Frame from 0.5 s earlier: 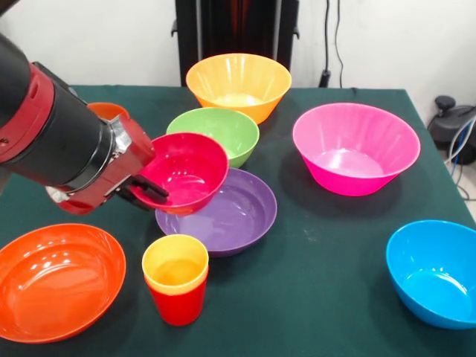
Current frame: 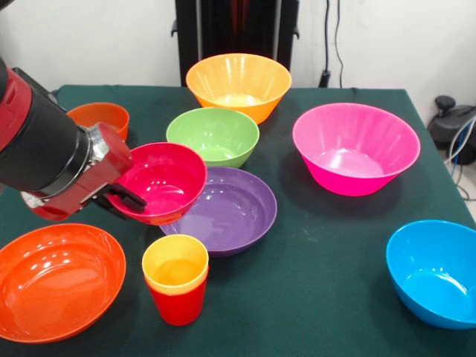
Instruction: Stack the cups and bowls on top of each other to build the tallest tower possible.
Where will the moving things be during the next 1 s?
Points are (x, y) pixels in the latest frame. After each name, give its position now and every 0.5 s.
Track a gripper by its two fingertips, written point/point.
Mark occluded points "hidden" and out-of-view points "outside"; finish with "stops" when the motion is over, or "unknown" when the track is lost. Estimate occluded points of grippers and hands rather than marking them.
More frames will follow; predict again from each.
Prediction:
crimson plastic bowl: (155, 184) (143, 193) (139, 205)
gripper: (140, 210)/(140, 210) (126, 216)/(126, 216) (118, 233)/(118, 233)

